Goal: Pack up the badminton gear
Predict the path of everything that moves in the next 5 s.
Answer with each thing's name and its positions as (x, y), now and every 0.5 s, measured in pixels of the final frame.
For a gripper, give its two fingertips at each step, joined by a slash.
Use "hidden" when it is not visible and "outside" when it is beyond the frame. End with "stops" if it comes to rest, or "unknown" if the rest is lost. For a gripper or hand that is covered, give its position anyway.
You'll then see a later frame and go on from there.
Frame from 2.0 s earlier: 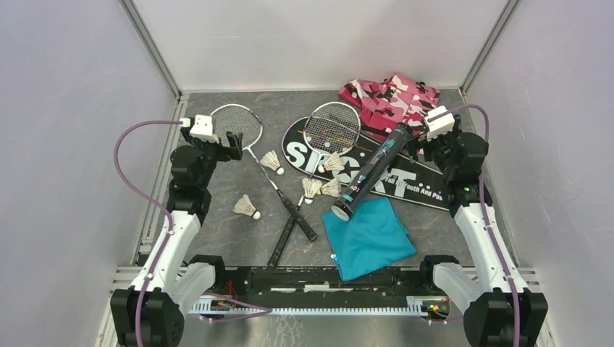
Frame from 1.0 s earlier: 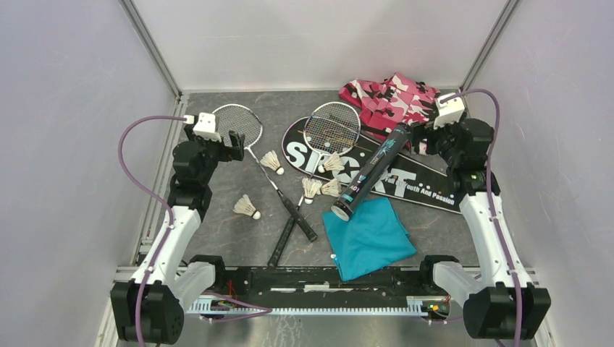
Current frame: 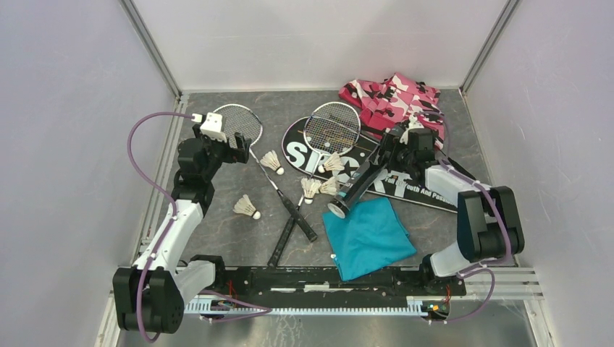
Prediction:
black shuttlecock tube: (368, 171) (366, 168) (376, 158) (386, 118) (384, 118) (401, 166) (406, 188) (404, 184) (399, 176) (386, 177) (387, 179)
clear round tube cap: (337, 210) (335, 206) (347, 204) (373, 179) (362, 89) (358, 126) (358, 161) (354, 158) (343, 148) (331, 154) (332, 161)
robot's left gripper: (223, 133)/(249, 139) (224, 133)/(249, 138) (225, 134)/(251, 139) (229, 127)/(254, 135) (235, 127)/(259, 136) (255, 131)/(276, 145) (262, 134)/(282, 150) (270, 146)/(286, 164) (297, 147)/(305, 168) (326, 157)/(327, 176) (333, 173)/(333, 173)
robot's right gripper: (371, 158)/(393, 164) (366, 154)/(386, 161) (371, 148)/(391, 153) (385, 104)/(398, 102) (379, 112)/(391, 101) (390, 162)/(397, 148) (404, 194)/(409, 180) (395, 193)/(399, 177) (375, 177)/(378, 158) (364, 182)/(365, 162) (364, 187)/(364, 167)

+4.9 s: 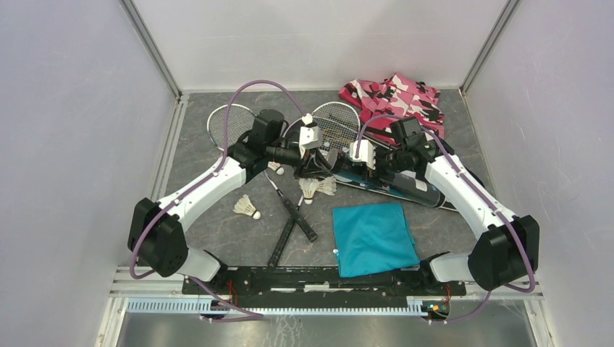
black shuttlecock tube: (386, 178) (389, 181) (396, 180) (401, 179) (402, 181) (403, 183) (402, 186) (401, 187) (393, 187) (380, 186) (377, 186)
clear round tube cap: (332, 158) (330, 169) (290, 173) (250, 178) (228, 190) (220, 195) stops
white feather shuttlecock: (247, 207) (247, 207) (247, 207) (247, 207) (247, 207) (247, 207) (247, 207) (249, 203) (269, 183) (306, 158) (321, 159)
robot's left gripper: (333, 170)/(333, 175) (331, 183)/(331, 183) (314, 178)/(314, 178) (244, 177)/(244, 177) (225, 198)/(226, 198) (220, 189)/(232, 203) (234, 195)/(244, 210) (245, 205)/(247, 207) (258, 174)/(258, 174) (307, 160)/(307, 160) (322, 161)/(322, 162)
robot's right gripper: (364, 186)/(364, 166) (366, 191)/(365, 171) (375, 189)/(375, 168) (380, 180)/(386, 163) (382, 183)/(389, 166) (382, 181)/(390, 164) (380, 183)/(388, 166) (379, 184)/(387, 167) (371, 186)/(377, 167) (357, 192)/(359, 172) (354, 191)/(356, 171)

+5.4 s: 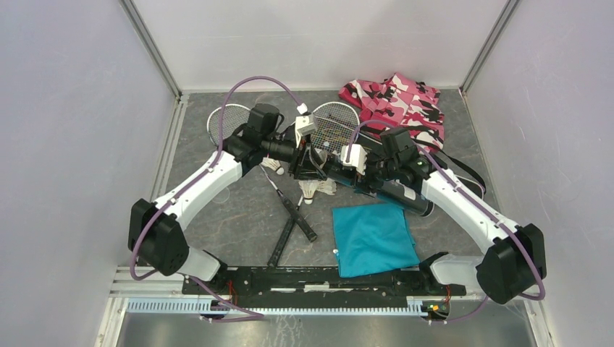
black shuttlecock tube: (376, 185) (376, 184) (381, 184) (388, 184) (388, 187) (389, 189) (386, 186) (379, 184) (373, 185) stops
white feather shuttlecock: (272, 162) (272, 162) (272, 162) (272, 162) (272, 162) (273, 162) (279, 153) (299, 148) (312, 158) hidden hidden
robot's left gripper: (327, 169)/(327, 178) (336, 175)/(334, 192) (314, 156)/(316, 181) (265, 132)/(277, 145) (264, 144)/(274, 151) (273, 160)/(273, 160) (276, 147)/(276, 147) (299, 153)/(299, 153) (318, 160)/(318, 160) (322, 166)/(323, 176) (329, 173)/(329, 189)
robot's right gripper: (352, 189)/(355, 169) (351, 188)/(354, 168) (360, 183)/(365, 163) (365, 185)/(371, 166) (366, 190)/(371, 171) (366, 192)/(371, 173) (366, 190)/(371, 170) (354, 186)/(357, 167) (349, 189)/(351, 170) stops

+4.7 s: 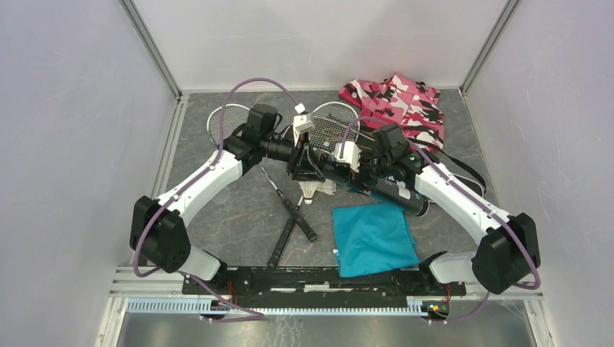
black shuttlecock tube: (370, 185) (371, 185) (389, 185) (403, 185) (403, 187) (401, 188) (388, 186) (376, 184) stops
white feather shuttlecock: (309, 189) (309, 189) (309, 189) (309, 189) (308, 187) (306, 177) (311, 166) (315, 156) (319, 153) hidden hidden
robot's left gripper: (325, 169)/(326, 180) (325, 169)/(326, 190) (302, 149)/(306, 173) (305, 168)/(307, 181) (310, 189)/(310, 191) (302, 173)/(302, 173) (308, 145)/(308, 145) (315, 151)/(315, 151) (325, 162)/(326, 168) (335, 171)/(335, 184) (328, 168)/(330, 190)
robot's right gripper: (346, 189)/(349, 169) (348, 186)/(351, 166) (367, 183)/(374, 164) (378, 180)/(387, 163) (379, 183)/(389, 166) (376, 185)/(385, 168) (361, 186)/(366, 167) (354, 187)/(357, 167) stops

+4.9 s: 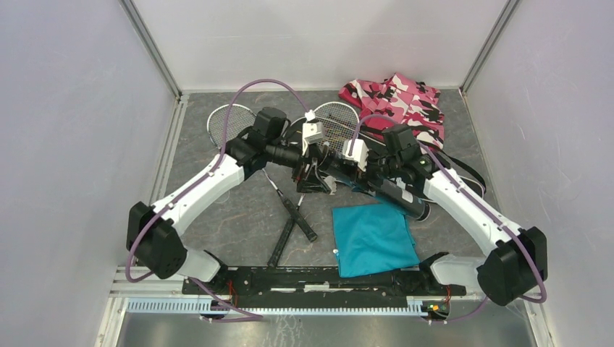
black shuttlecock tube: (372, 185) (388, 180) (401, 181) (414, 181) (415, 186) (415, 188) (416, 181) (413, 170) (390, 169) (371, 174) (369, 175)
white feather shuttlecock: (325, 186) (325, 186) (325, 186) (325, 186) hidden hidden hidden hidden (282, 131) (306, 130) hidden
robot's left gripper: (329, 168)/(331, 190) (303, 146)/(310, 171) (310, 163)/(317, 181) (338, 176)/(334, 195) (337, 193)/(328, 205) (325, 188)/(321, 192) (326, 189)/(326, 189) (311, 163)/(311, 163) (285, 135)/(285, 135) (309, 133)/(309, 133) (324, 146)/(325, 147)
robot's right gripper: (351, 188)/(354, 168) (366, 180)/(373, 161) (382, 169)/(395, 155) (392, 168)/(407, 155) (392, 174)/(407, 162) (391, 175)/(405, 163) (391, 173)/(404, 160) (389, 159)/(402, 145) (366, 166)/(374, 148) (349, 177)/(353, 158) (347, 179)/(350, 159)

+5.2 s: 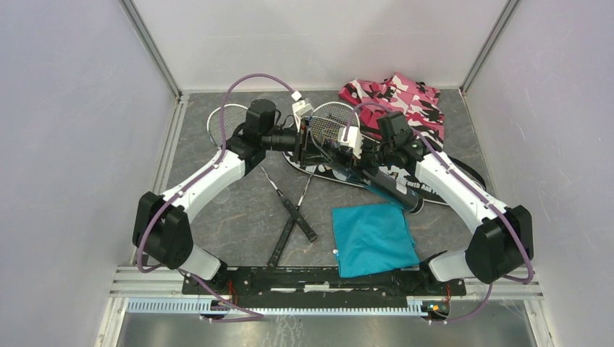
black shuttlecock tube: (368, 175) (373, 181) (389, 179) (409, 181) (418, 185) (420, 189) (419, 191) (402, 181) (381, 177) (372, 177) (371, 176)
white feather shuttlecock: (331, 163) hidden (331, 163) (331, 163) hidden hidden hidden hidden (310, 132) (318, 136) (319, 140)
robot's left gripper: (331, 156)/(333, 161) (333, 164)/(336, 180) (319, 142)/(325, 164) (336, 136)/(335, 161) (349, 150)/(341, 171) (331, 163)/(327, 169) (326, 165)/(326, 165) (307, 135)/(307, 135) (314, 130)/(314, 130) (325, 138)/(325, 138) (326, 146)/(329, 150)
robot's right gripper: (346, 178)/(349, 159) (349, 183)/(353, 164) (368, 176)/(376, 159) (389, 168)/(403, 155) (396, 176)/(411, 165) (397, 177)/(412, 166) (395, 177)/(409, 166) (380, 172)/(391, 156) (357, 177)/(363, 159) (350, 178)/(354, 159) (349, 180)/(352, 161)

